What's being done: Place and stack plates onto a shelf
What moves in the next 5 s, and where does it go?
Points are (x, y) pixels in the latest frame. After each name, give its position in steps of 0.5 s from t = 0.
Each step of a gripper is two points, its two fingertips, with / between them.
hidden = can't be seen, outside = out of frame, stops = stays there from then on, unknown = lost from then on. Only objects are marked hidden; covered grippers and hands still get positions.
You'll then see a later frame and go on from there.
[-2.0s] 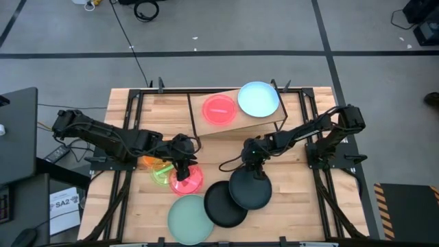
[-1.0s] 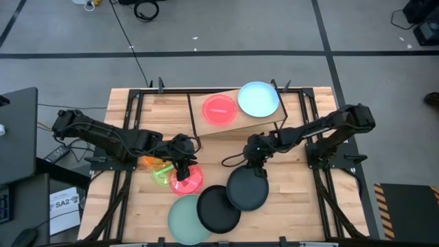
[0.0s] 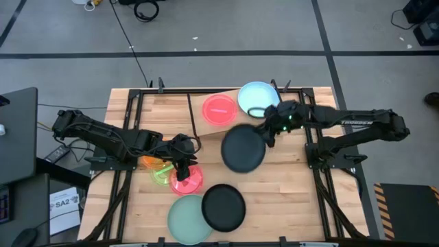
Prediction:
dark blue-grey plate: (244, 148) (253, 112) (261, 91) (260, 94) (259, 96) (259, 98) (258, 100) stops
robot's left gripper: (197, 159)/(198, 163) (197, 159)/(198, 163) (197, 159)/(198, 163) (197, 159)/(198, 163) (197, 159)/(198, 163) (197, 159)/(198, 163) (197, 159)/(198, 163) (197, 159)/(198, 163) (197, 159)/(198, 163) (197, 159)/(198, 163) (206, 162)/(207, 165)
robot's right gripper: (254, 130)/(254, 129) (267, 92)/(267, 91) (274, 77)/(275, 76) (273, 81)/(274, 81) (271, 86)/(272, 86) stops

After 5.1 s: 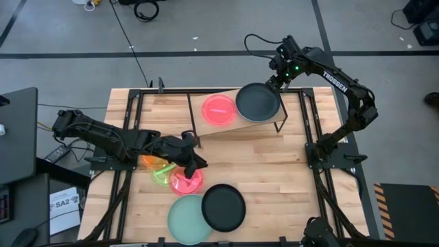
black plate: (224, 208) (224, 208) (224, 208) (224, 208) (224, 207) (224, 206) (223, 207) (221, 209) (226, 196) (231, 173) (232, 159)
robot's left gripper: (207, 163)/(208, 166) (217, 174)/(218, 177) (209, 188)/(212, 191) (202, 194)/(205, 197) (201, 194)/(204, 197) (202, 195)/(205, 197) (203, 196)/(204, 197) (205, 193)/(205, 194) (210, 181)/(210, 181) (216, 154)/(217, 155) (217, 141)/(217, 141)
robot's right gripper: (269, 86)/(273, 83) (269, 86)/(273, 83) (269, 87)/(273, 83) (269, 87)/(273, 83) (269, 87)/(273, 83) (269, 87)/(273, 83) (269, 87)/(273, 83) (269, 87)/(273, 83) (271, 85)/(275, 81) (274, 86)/(277, 82) (268, 103)/(270, 98)

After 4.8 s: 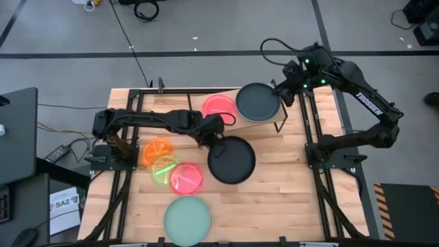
black plate: (232, 160) (232, 159) (233, 158) (234, 157) (235, 157) (236, 156) (238, 156) (242, 157) (245, 157) (249, 146) (254, 122)
robot's left gripper: (217, 144)/(217, 144) (217, 140)/(218, 141) (218, 141)/(218, 141) (219, 140)/(219, 141) (221, 139)/(221, 140) (221, 139)/(222, 140) (221, 140)/(222, 140) (222, 144)/(225, 148) (216, 149)/(219, 153) (211, 158)/(212, 163) (211, 159)/(212, 164)
robot's right gripper: (271, 95)/(274, 90) (266, 116)/(268, 111) (253, 134)/(255, 129) (251, 139)/(252, 133) (248, 141)/(250, 135) (248, 144)/(249, 139) (248, 140)/(249, 139) (249, 141)/(249, 140) (250, 139)/(250, 138) (255, 126)/(255, 125) (264, 90)/(265, 90)

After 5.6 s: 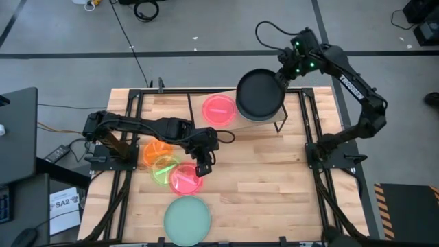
robot's left gripper: (211, 159)/(212, 164) (211, 159)/(212, 164) (211, 159)/(212, 164) (211, 159)/(212, 164) (211, 159)/(212, 164) (211, 159)/(212, 164) (208, 160)/(210, 165) (199, 171)/(201, 176) (185, 188)/(189, 192) (172, 198)/(177, 202) (163, 207)/(168, 210)
robot's right gripper: (272, 79)/(272, 78) (268, 85)/(269, 84) (268, 85)/(269, 84) (267, 86)/(270, 83) (267, 84)/(272, 79) (267, 84)/(272, 80) (267, 85)/(271, 80) (260, 94)/(264, 89) (254, 109)/(256, 102) (247, 125)/(247, 116) (245, 135)/(244, 127)

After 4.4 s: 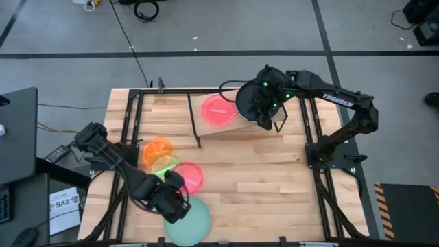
sage green plate: (187, 221) (187, 221) (188, 221) (193, 224) (193, 224) (191, 227) (195, 211) (205, 169) (216, 141) (218, 116) (214, 102)
robot's left gripper: (175, 196)/(180, 200) (164, 205)/(168, 208) (166, 212)/(170, 214) (170, 218)/(174, 221) (171, 216)/(173, 218) (172, 217)/(172, 217) (175, 203)/(175, 204) (187, 156)/(187, 156) (197, 131)/(197, 131) (196, 109)/(197, 110) (191, 99)/(192, 99)
robot's right gripper: (248, 122)/(248, 114) (246, 134)/(244, 125) (245, 137)/(243, 128) (245, 135)/(243, 126) (245, 135)/(243, 126) (245, 135)/(243, 126) (245, 135)/(243, 126) (245, 135)/(244, 126) (248, 128)/(250, 120) (247, 125)/(251, 117) (239, 106)/(244, 98)

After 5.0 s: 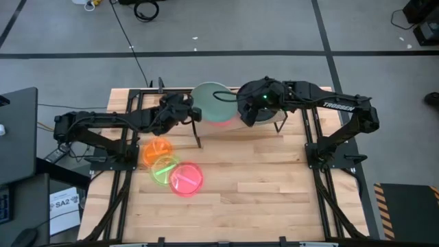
sage green plate: (214, 102) (214, 102) (215, 101) (218, 100) (219, 102) (219, 102) (222, 102) (238, 93) (255, 85) (258, 89) (259, 93)
robot's left gripper: (191, 99)/(192, 99) (192, 98)/(192, 99) (194, 98)/(194, 99) (196, 98)/(197, 98) (197, 100)/(199, 100) (198, 100)/(200, 101) stops
robot's right gripper: (239, 106)/(244, 98) (234, 97)/(240, 90) (234, 93)/(238, 87) (236, 90)/(237, 89) (236, 90)/(236, 90) (236, 90)/(236, 90) (238, 88)/(239, 88) (251, 78)/(251, 77) (273, 72)/(273, 71) (274, 79)/(275, 79) (272, 84)/(272, 84)

